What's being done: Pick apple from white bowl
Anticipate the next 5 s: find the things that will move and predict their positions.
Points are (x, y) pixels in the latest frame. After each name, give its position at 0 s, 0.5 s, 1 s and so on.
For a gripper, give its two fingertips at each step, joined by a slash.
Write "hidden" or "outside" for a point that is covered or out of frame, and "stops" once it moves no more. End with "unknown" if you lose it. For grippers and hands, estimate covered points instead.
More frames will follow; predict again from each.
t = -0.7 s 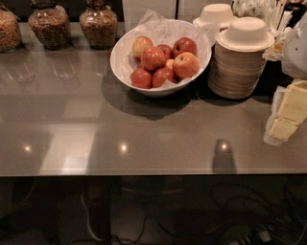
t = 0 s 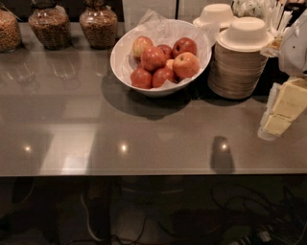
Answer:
red-yellow apple: (186, 66) (186, 66) (186, 66) (186, 66) (186, 66) (186, 66) (186, 66) (186, 65) (185, 65) (185, 64) (189, 59)
robot gripper: (266, 136)/(263, 52) (241, 116)/(244, 39) (216, 95)/(225, 26) (194, 77)/(207, 16) (182, 71)/(197, 20) (178, 71)/(195, 23) (176, 76)/(194, 31) (176, 81)/(194, 41) (178, 82)/(193, 48) (181, 79)/(193, 54) (185, 77)/(197, 50)

